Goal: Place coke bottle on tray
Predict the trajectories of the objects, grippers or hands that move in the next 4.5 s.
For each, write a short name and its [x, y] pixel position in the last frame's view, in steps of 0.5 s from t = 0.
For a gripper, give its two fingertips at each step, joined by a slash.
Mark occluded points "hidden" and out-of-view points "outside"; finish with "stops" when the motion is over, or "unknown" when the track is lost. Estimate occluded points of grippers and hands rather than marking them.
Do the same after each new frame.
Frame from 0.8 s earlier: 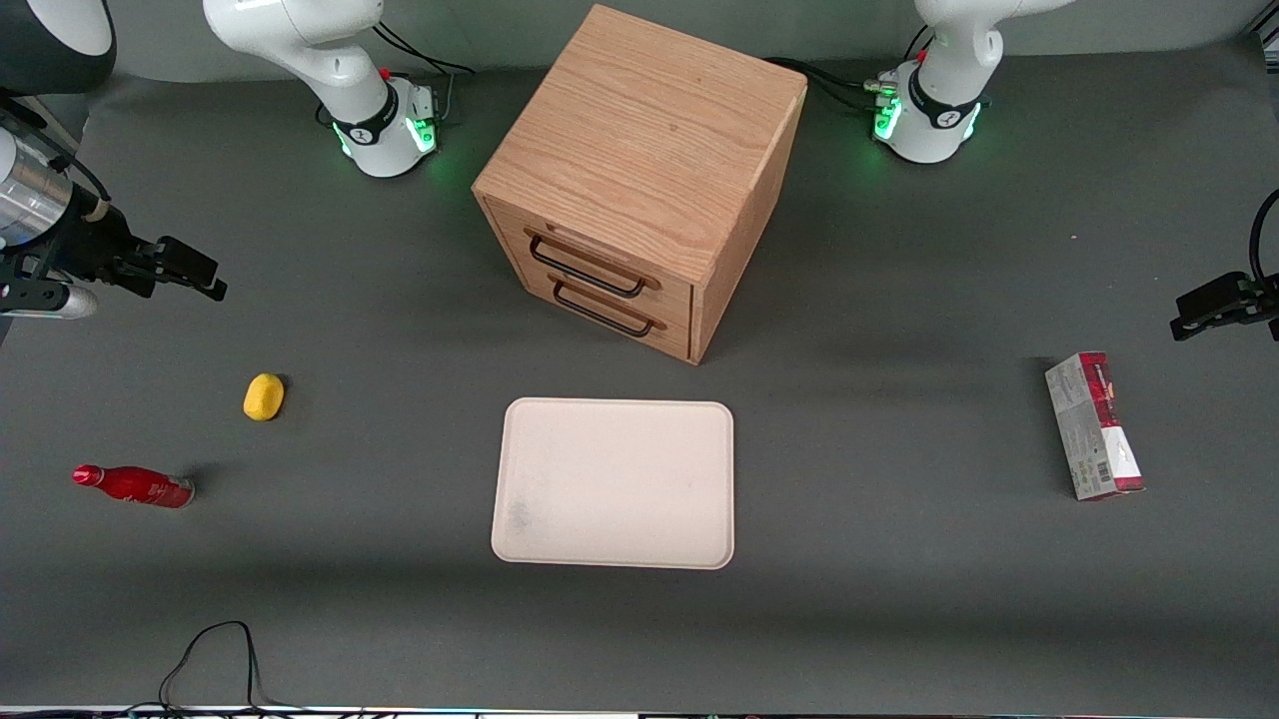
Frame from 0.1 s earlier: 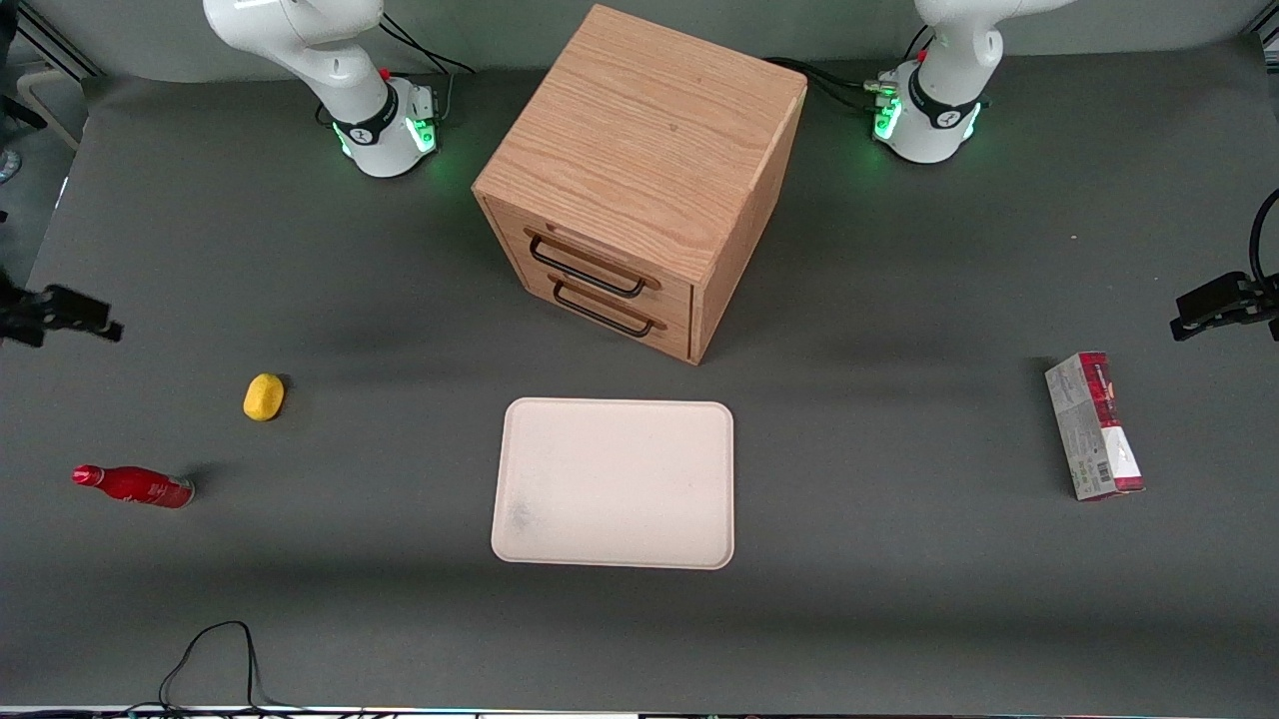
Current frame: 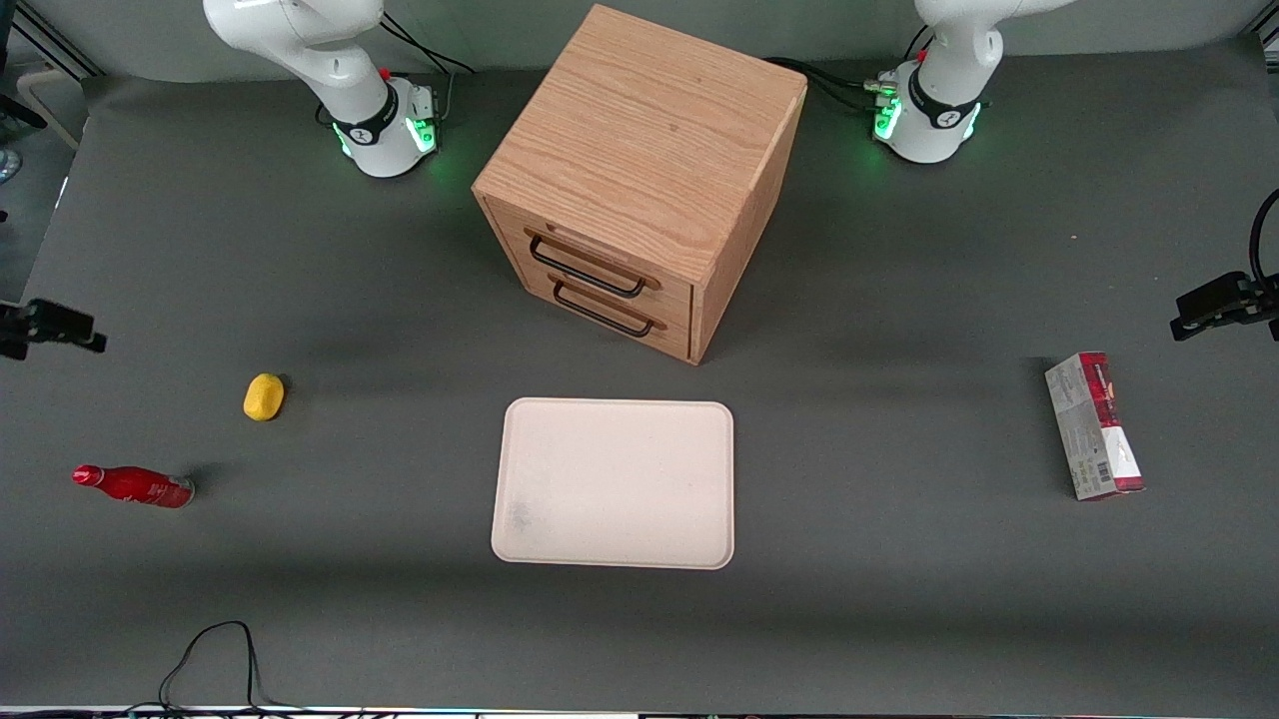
red coke bottle: [140, 485] [140, 486] [138, 488] [137, 490] [136, 480] [190, 458] [349, 467] [483, 505] [516, 521] [516, 521]
gripper: [32, 355]/[103, 348] [49, 456]/[112, 442] [76, 485]/[135, 471] [95, 486]/[121, 479] [85, 486]/[109, 480] [109, 457]/[137, 451] [332, 458]/[359, 452] [475, 505]/[499, 502] [485, 514]/[517, 511] [416, 495]/[483, 495]

